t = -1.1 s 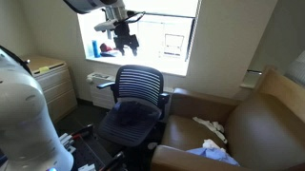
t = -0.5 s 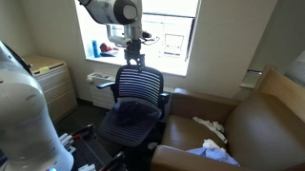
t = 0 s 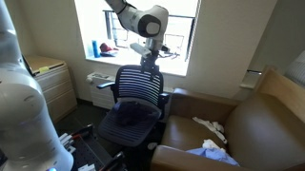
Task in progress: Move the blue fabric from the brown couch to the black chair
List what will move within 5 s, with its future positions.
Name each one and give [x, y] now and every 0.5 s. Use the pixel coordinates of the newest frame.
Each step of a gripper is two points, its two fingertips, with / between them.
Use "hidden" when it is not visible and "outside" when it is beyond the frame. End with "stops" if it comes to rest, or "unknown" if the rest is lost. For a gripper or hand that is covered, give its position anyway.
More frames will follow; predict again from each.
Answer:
gripper: [152, 80]/[143, 73] [163, 87]/[155, 81] [188, 107]/[182, 101] [198, 108]/[191, 102] [224, 126]/[216, 119] [219, 129]/[215, 120] [213, 151]/[214, 142] [208, 152]/[207, 142] [211, 165]/[209, 154] [213, 168]/[212, 159] [216, 165]/[216, 163]

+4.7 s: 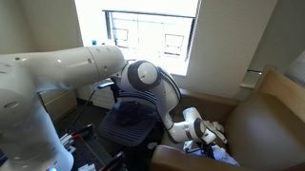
light blue shirt: [214, 158] [216, 154] [217, 148] [210, 130] [191, 106] [171, 91] [169, 89] [160, 72] [132, 47] [108, 50] [129, 75]
gripper: [214, 168]/[214, 161] [217, 162]/[217, 161] [219, 125]/[219, 125] [213, 92]/[213, 92] [191, 65]/[191, 65] [164, 58]/[163, 58] [162, 61]/[162, 61] [151, 28]/[150, 28] outside [116, 4]/[116, 4] [125, 35]/[125, 35]

